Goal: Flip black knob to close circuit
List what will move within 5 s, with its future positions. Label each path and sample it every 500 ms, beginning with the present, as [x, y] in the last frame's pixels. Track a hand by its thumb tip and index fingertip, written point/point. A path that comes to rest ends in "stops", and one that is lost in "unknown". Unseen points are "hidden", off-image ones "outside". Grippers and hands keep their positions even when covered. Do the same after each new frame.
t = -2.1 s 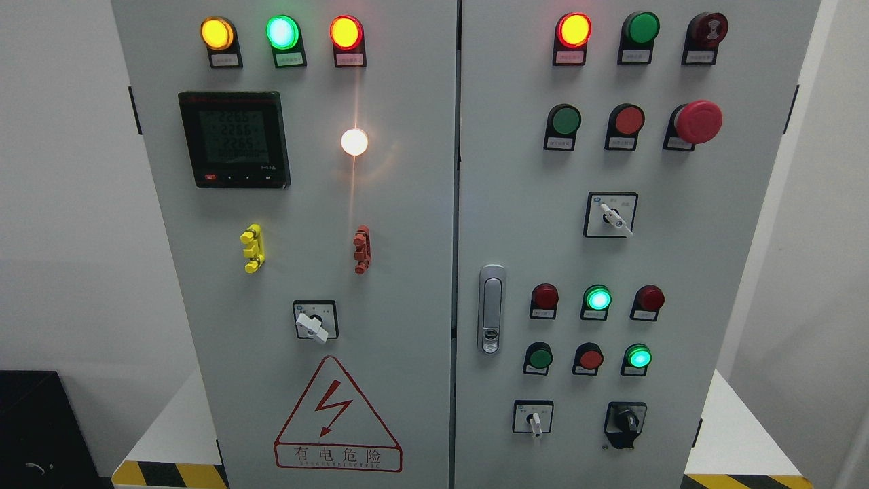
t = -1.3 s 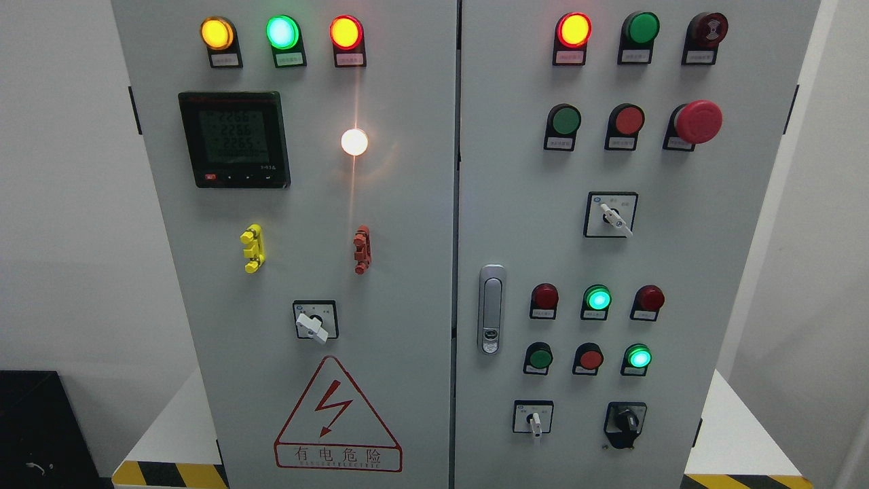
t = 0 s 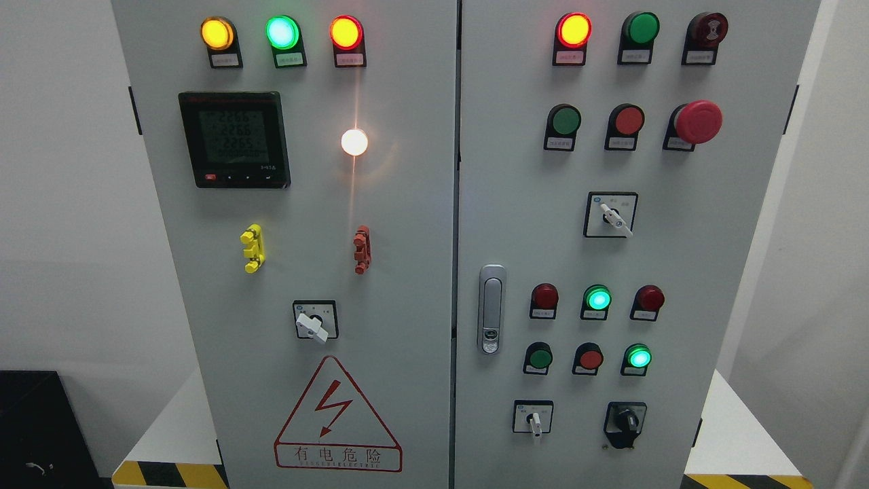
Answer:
grey robot hand: outside outside outside outside outside outside outside outside [597, 483]/[642, 480] [595, 454]/[649, 453] [601, 441]/[657, 442]

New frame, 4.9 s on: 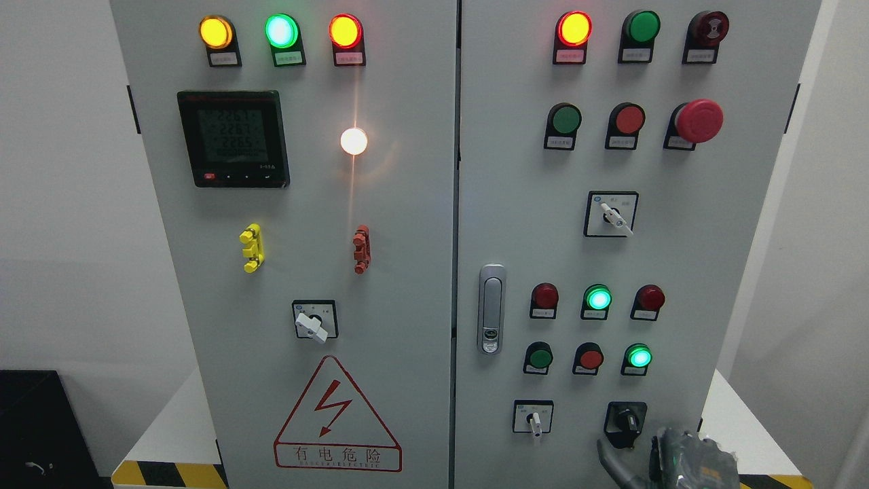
grey robot hand: [600, 441]/[656, 443] [606, 436]/[661, 439] [612, 439]/[669, 440] [618, 440]/[675, 441] [625, 443]/[680, 441] [630, 444]/[684, 440] [633, 443]/[687, 437] [632, 442]/[687, 437] [631, 441]/[686, 436] [621, 440]/[677, 437] [601, 444]/[656, 441]

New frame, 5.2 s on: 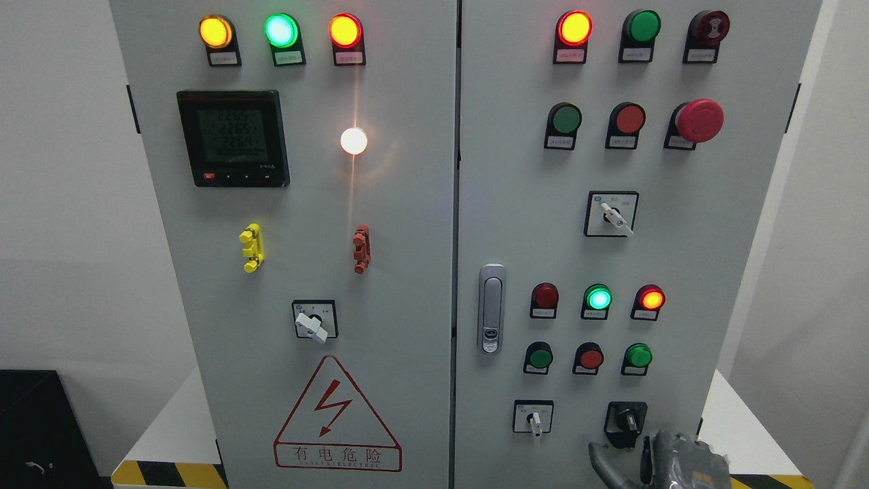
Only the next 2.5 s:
grey robot hand: [592, 446]/[646, 443] [602, 449]/[643, 454] [612, 453]/[640, 464] [622, 460]/[645, 473] [632, 468]/[656, 481] [642, 477]/[668, 488]

